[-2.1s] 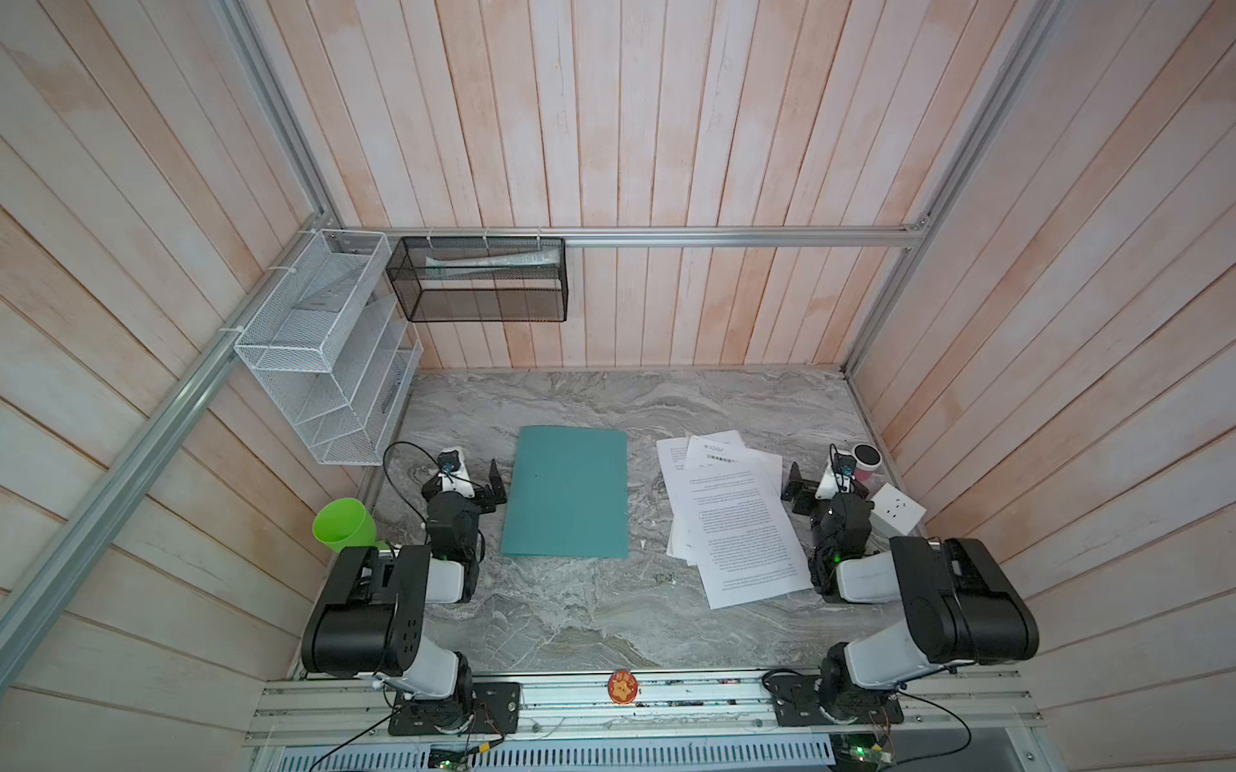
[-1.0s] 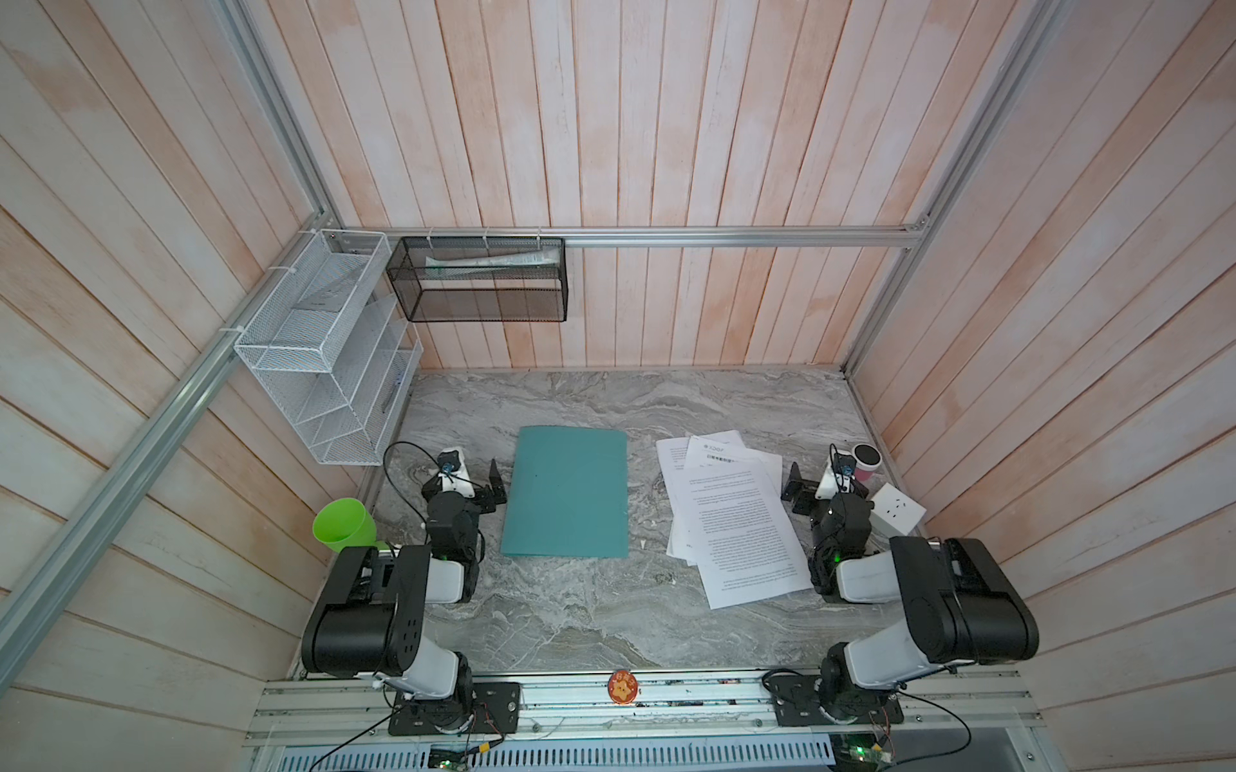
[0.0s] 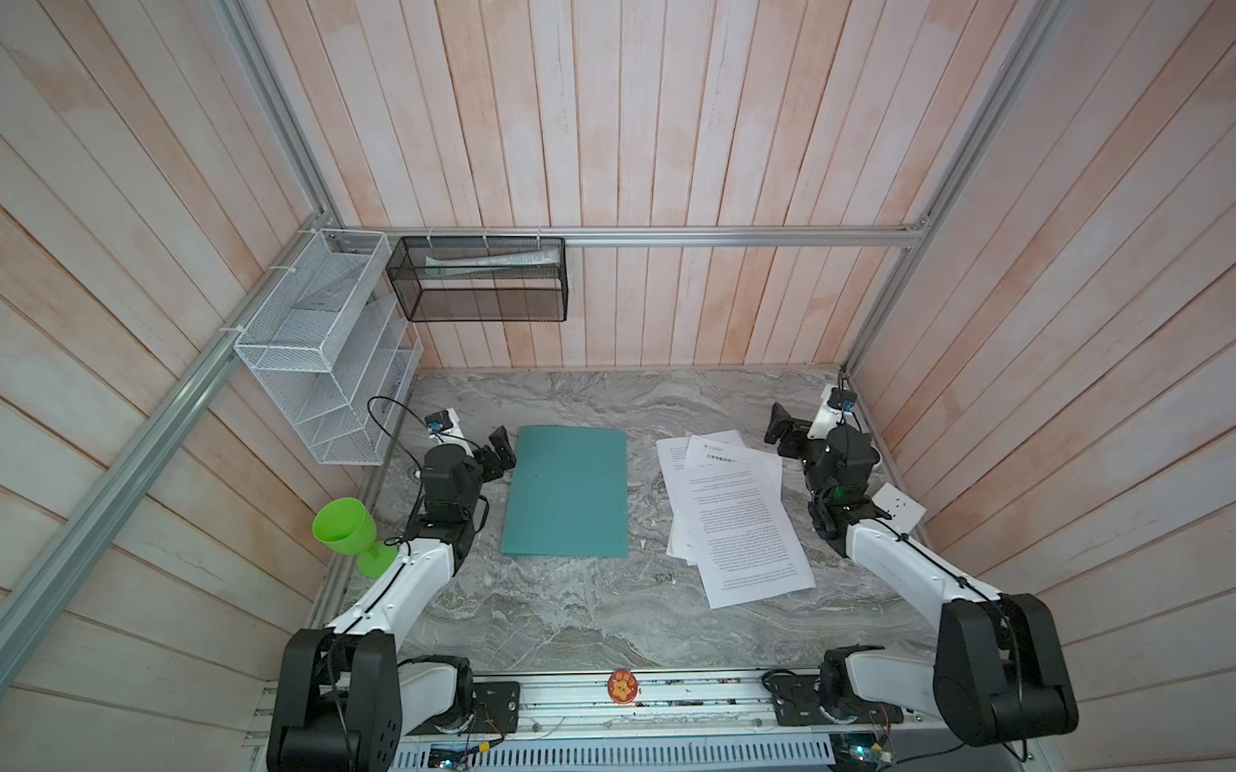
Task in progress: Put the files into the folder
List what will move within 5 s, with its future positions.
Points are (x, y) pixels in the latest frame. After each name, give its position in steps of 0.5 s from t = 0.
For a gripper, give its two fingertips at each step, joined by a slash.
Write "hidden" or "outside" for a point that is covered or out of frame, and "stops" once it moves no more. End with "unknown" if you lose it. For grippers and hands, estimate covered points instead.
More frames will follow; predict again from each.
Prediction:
robot's left gripper: (460, 445)/(504, 430) (505, 521)/(529, 497) (517, 567)/(532, 537) (519, 561)/(530, 534) (517, 552)/(526, 527) (515, 560)/(525, 533) (518, 560)/(528, 534) stops
robot's right gripper: (775, 406)/(821, 414) (654, 462)/(674, 465) (629, 486)/(642, 492) (628, 484)/(638, 490) (627, 486)/(637, 492) (626, 490)/(636, 497) stops

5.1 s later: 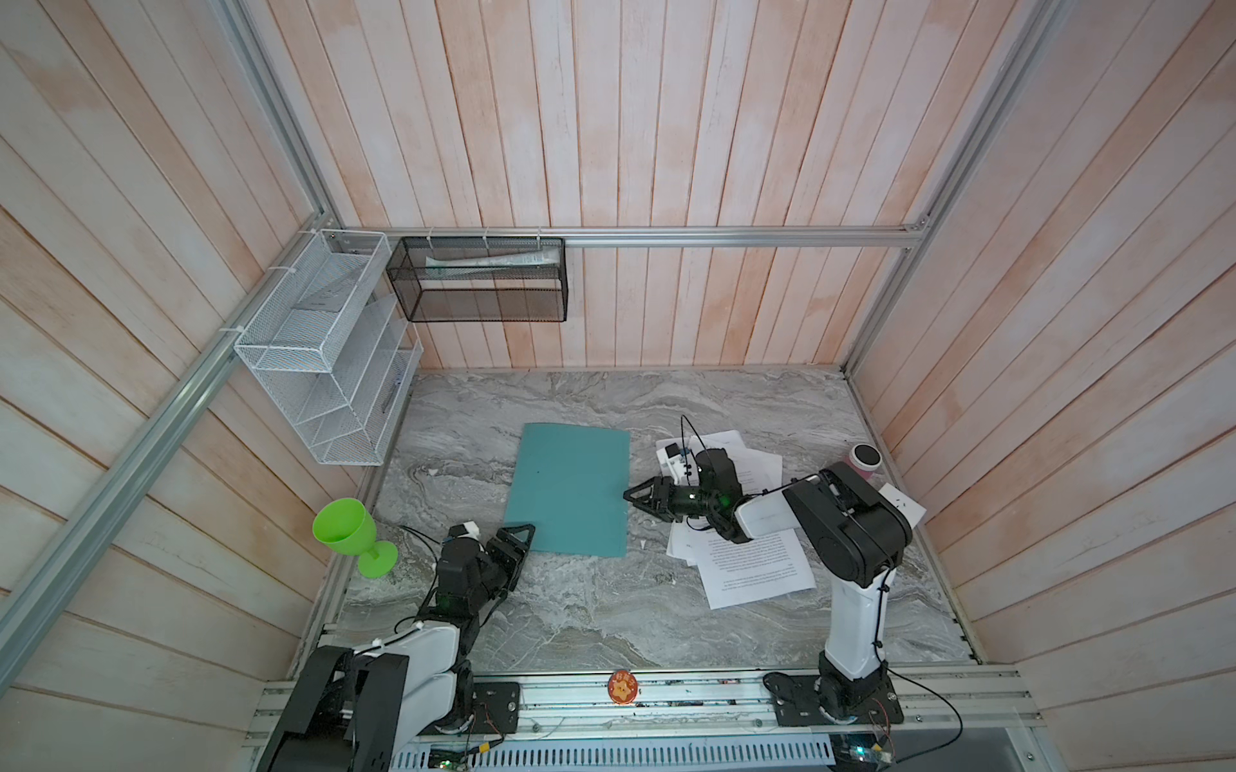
teal folder: (570, 490) (570, 489) (570, 488) (572, 486) (572, 486) (573, 485) (576, 481) (574, 482) (566, 488) (558, 489) (545, 492)
robot's left gripper: (523, 552)/(532, 528) (523, 553)/(533, 527) (522, 547)/(531, 522) (522, 547)/(532, 521) (522, 543)/(531, 519) (523, 535)/(532, 513) (526, 532)/(534, 510) (537, 525)/(545, 505) (548, 513)/(548, 513) (534, 495)/(534, 495) (529, 500)/(529, 500)
robot's right gripper: (624, 495)/(633, 502) (624, 494)/(632, 500) (624, 493)/(632, 500) (624, 494)/(632, 500) (624, 493)/(632, 500) (601, 408)/(613, 410) (605, 410)/(617, 411) (597, 429)/(604, 429) (598, 434)/(606, 434) (631, 420)/(639, 426) (609, 465)/(616, 473)

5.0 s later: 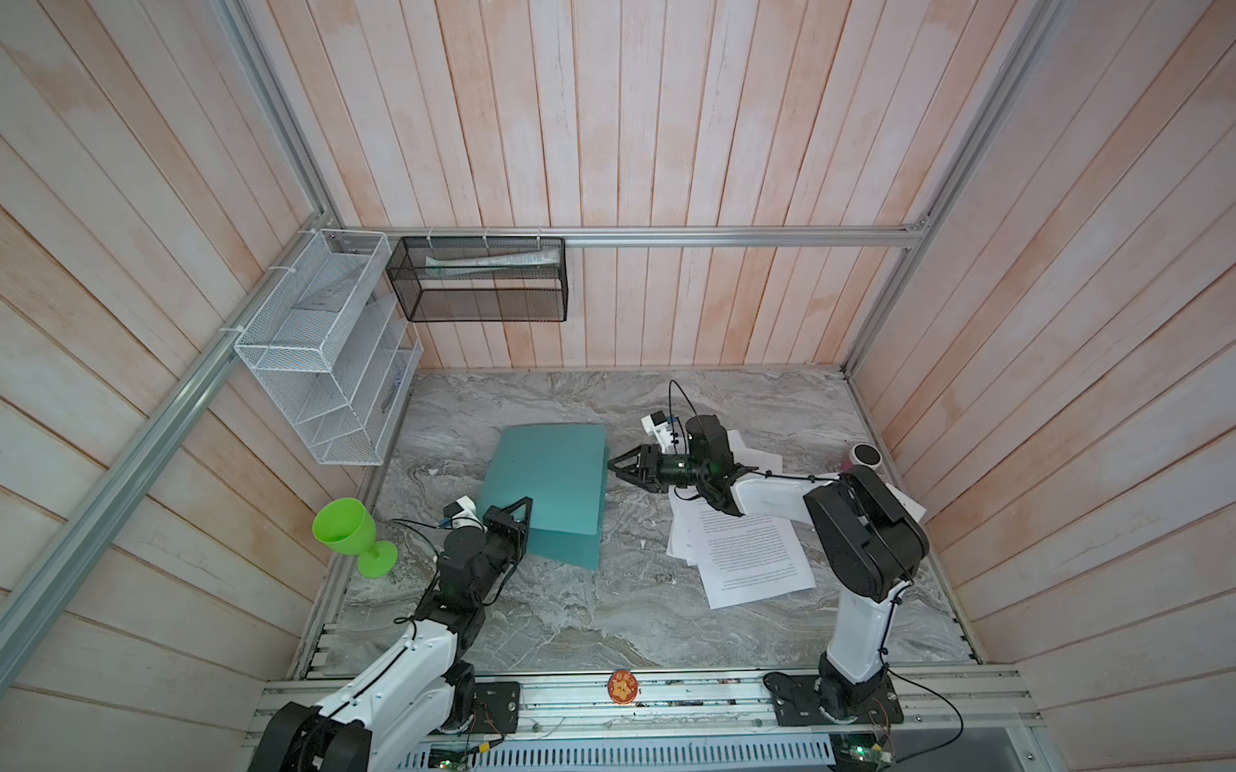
teal folder: (545, 492) (546, 494) (547, 494) (550, 494) (555, 494) (558, 492) (562, 490) (564, 488) (566, 487) (576, 484) (587, 485)
robot's left gripper: (529, 500)/(529, 500) (532, 503)/(532, 503) (533, 504)/(533, 504) (533, 503)/(533, 503) (542, 519)/(546, 503) (535, 532)/(563, 503) (528, 541)/(572, 526) (570, 518)/(623, 527) (581, 518)/(625, 532) (585, 522)/(597, 526) (596, 515)/(597, 515)
robot's right gripper: (609, 465)/(616, 473) (596, 465)/(603, 473) (596, 478)/(602, 486) (604, 488)/(610, 496) (591, 486)/(591, 486) (589, 485)/(589, 485) (589, 485)/(589, 485) (590, 483)/(590, 484) (592, 481)/(592, 481) (597, 482)/(597, 483) (608, 454)/(614, 471)

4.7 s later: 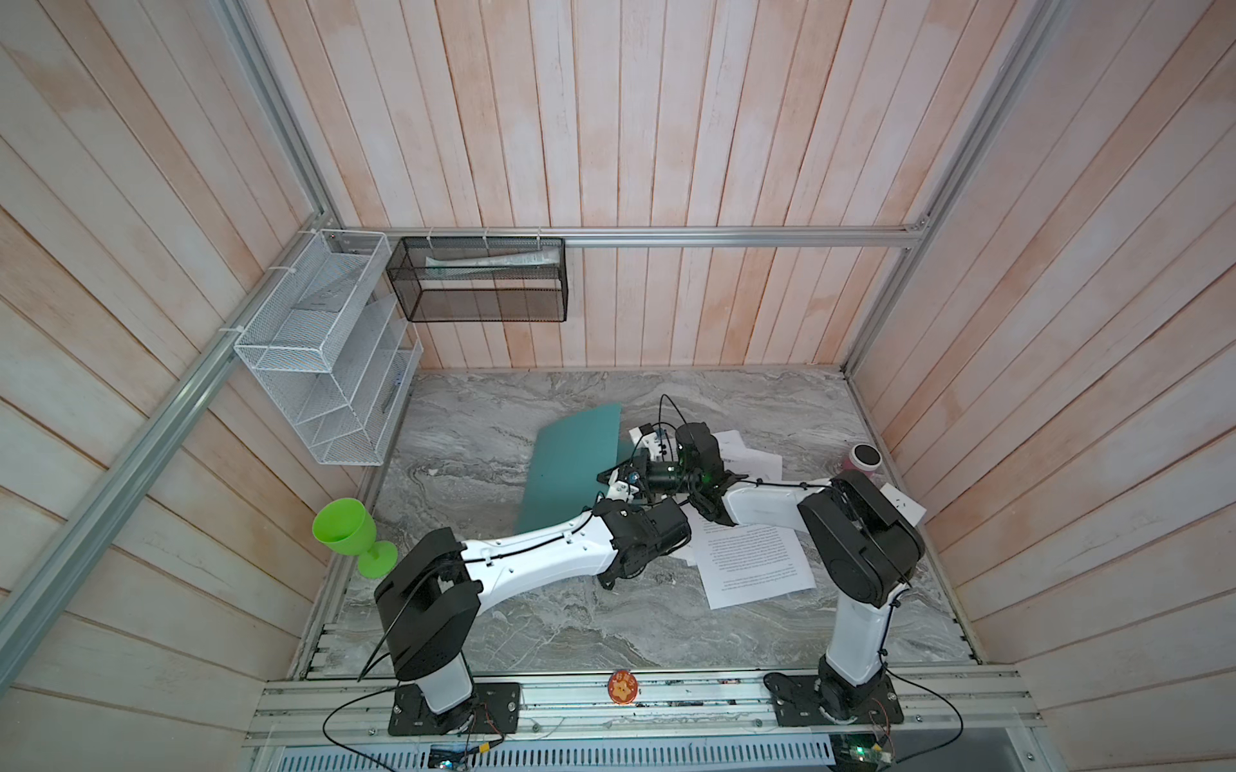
teal folder: (581, 484) (593, 486) (603, 493) (605, 498) (587, 497) (577, 502) stops
robot's left gripper: (591, 519)/(591, 519) (604, 516)/(604, 517) (615, 506)/(615, 506) (565, 507)/(570, 505) (497, 525)/(526, 509) (470, 510)/(505, 493) (543, 512)/(571, 503) (567, 506)/(591, 499) (576, 502)/(600, 497) (581, 502)/(604, 497) (579, 480)/(609, 476)
robot's right gripper: (598, 478)/(598, 478) (642, 417)/(644, 437) (668, 420)/(671, 434) (604, 463)/(612, 473) (553, 457)/(564, 464) (567, 471)/(574, 473) (607, 498)/(613, 499) (613, 497)/(618, 498) (645, 498)/(650, 499) (757, 471)/(772, 479) (808, 509)/(837, 529)

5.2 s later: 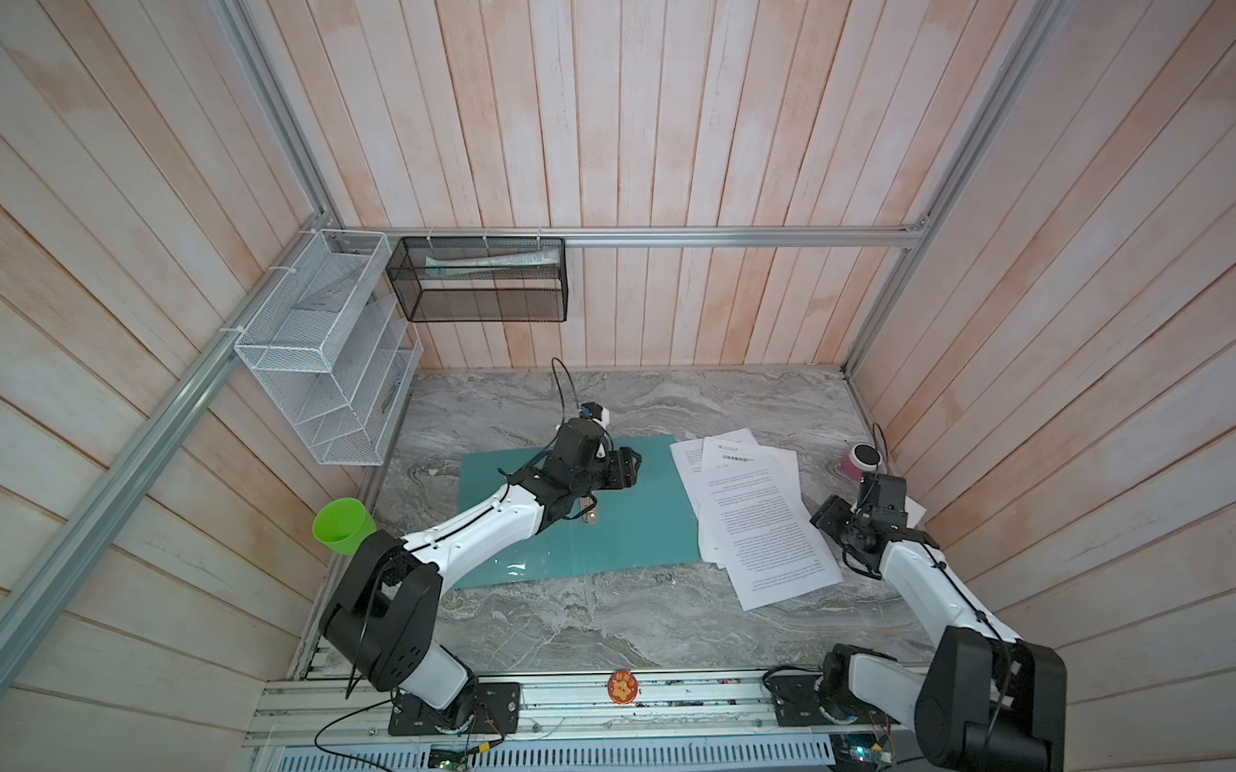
white sheet with dense text: (765, 531) (759, 529) (751, 527) (751, 527) (750, 526) (747, 525) (742, 524) (738, 508) (716, 476) (662, 452) (609, 427)
robot's left gripper: (610, 460)/(640, 459) (661, 475)/(688, 475) (688, 489)/(713, 490) (693, 500)/(717, 502) (696, 501)/(719, 502) (696, 500)/(718, 502) (692, 497)/(713, 498) (685, 492)/(706, 491) (656, 422)/(676, 419) (558, 445)/(580, 437) (507, 464)/(528, 450)
robot's right gripper: (821, 513)/(849, 536) (804, 521)/(820, 544) (800, 522)/(814, 542) (804, 538)/(822, 559) (794, 519)/(807, 537) (779, 516)/(787, 531) (788, 523)/(791, 527) (779, 514)/(779, 514) (749, 452)/(749, 452) (645, 383)/(645, 383) (608, 380)/(608, 380)

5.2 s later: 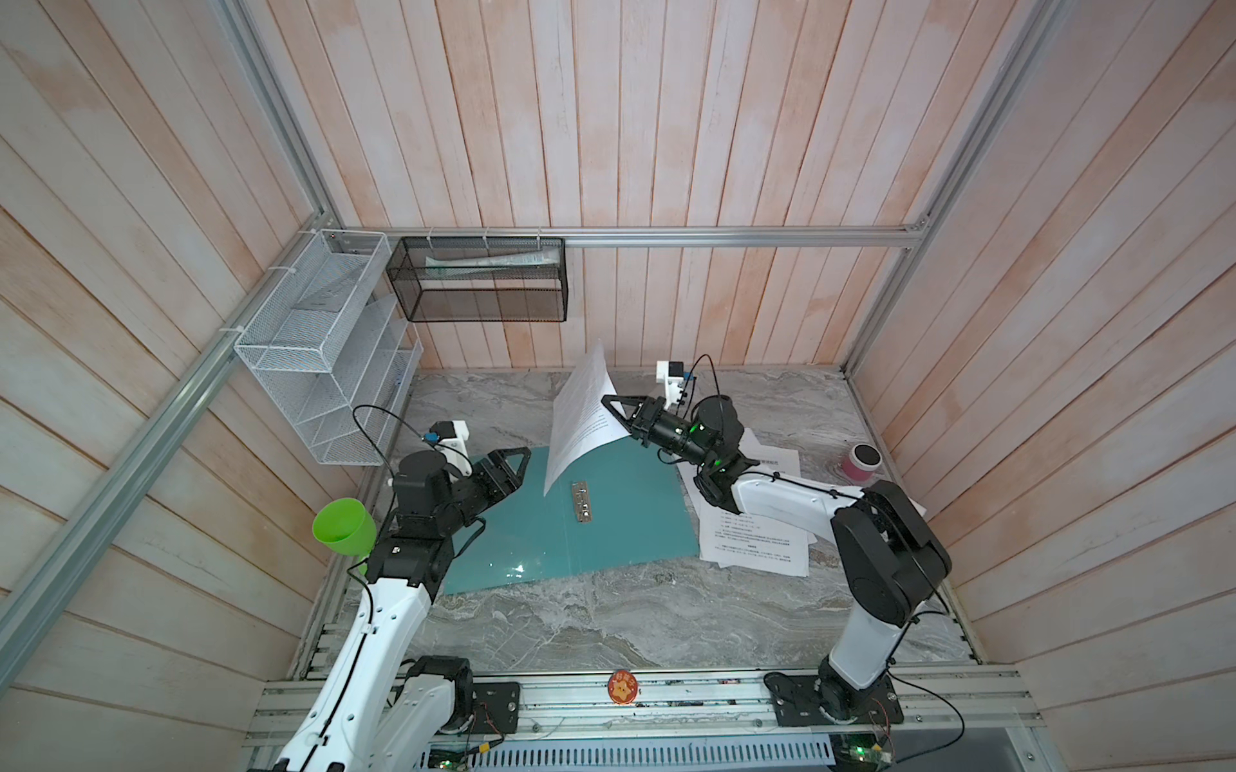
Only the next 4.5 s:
white sheet with dense text: (587, 417) (571, 466) (571, 476) (570, 480) (564, 485) (547, 494) stops
robot's left gripper: (507, 466)/(528, 452) (510, 483)/(530, 469) (511, 493)/(531, 477) (512, 493)/(531, 478) (513, 505)/(532, 490) (509, 508)/(528, 494) (506, 515)/(526, 499) (509, 503)/(530, 487) (518, 489)/(540, 476) (521, 487)/(542, 475)
robot's right gripper: (602, 399)/(603, 399) (601, 475)/(602, 475) (611, 482)/(611, 482) (613, 487)/(613, 487) (600, 492)/(600, 492) (581, 501)/(581, 501) (583, 503)/(610, 509) (618, 461)/(639, 464) (598, 449)/(607, 451) (587, 459)/(593, 462)

